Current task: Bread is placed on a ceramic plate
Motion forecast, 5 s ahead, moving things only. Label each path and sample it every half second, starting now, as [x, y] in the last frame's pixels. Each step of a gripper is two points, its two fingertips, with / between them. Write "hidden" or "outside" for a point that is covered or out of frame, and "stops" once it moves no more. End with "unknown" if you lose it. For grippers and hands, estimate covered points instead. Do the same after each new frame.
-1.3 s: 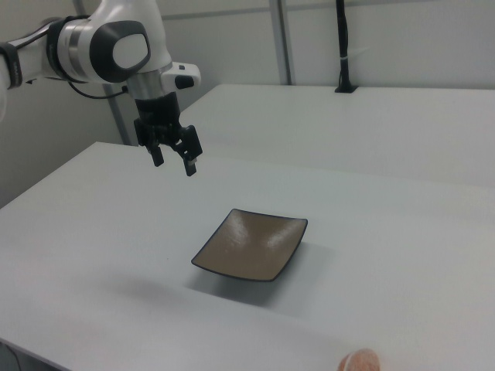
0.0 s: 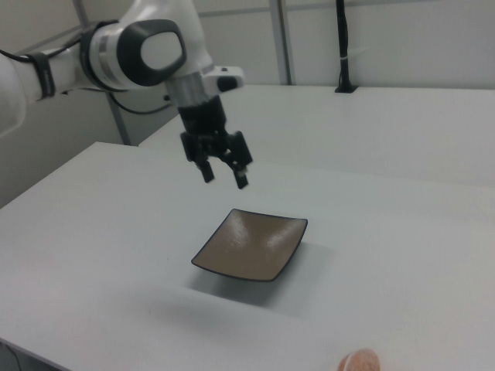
oval bread roll: [358, 369] [358, 369] [357, 369] [357, 369] [358, 356] [361, 328] [325, 258] [287, 228] [256, 238] [250, 242] [250, 243]
gripper: [243, 186]/[213, 181] [337, 247]/[295, 242] [361, 326]/[318, 314] [373, 368]/[328, 355] outside [373, 347]/[358, 342] [338, 251]/[327, 243] [272, 214]/[264, 207] [255, 239]/[244, 230] [262, 241]/[239, 223] [249, 201]/[222, 188]

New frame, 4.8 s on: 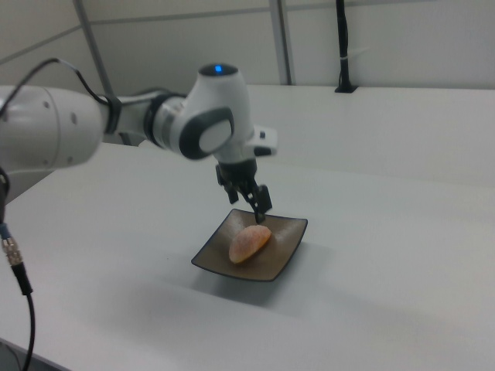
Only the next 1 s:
gripper: [260, 221]/[236, 204] [236, 175]/[205, 165] [205, 164]/[173, 154]

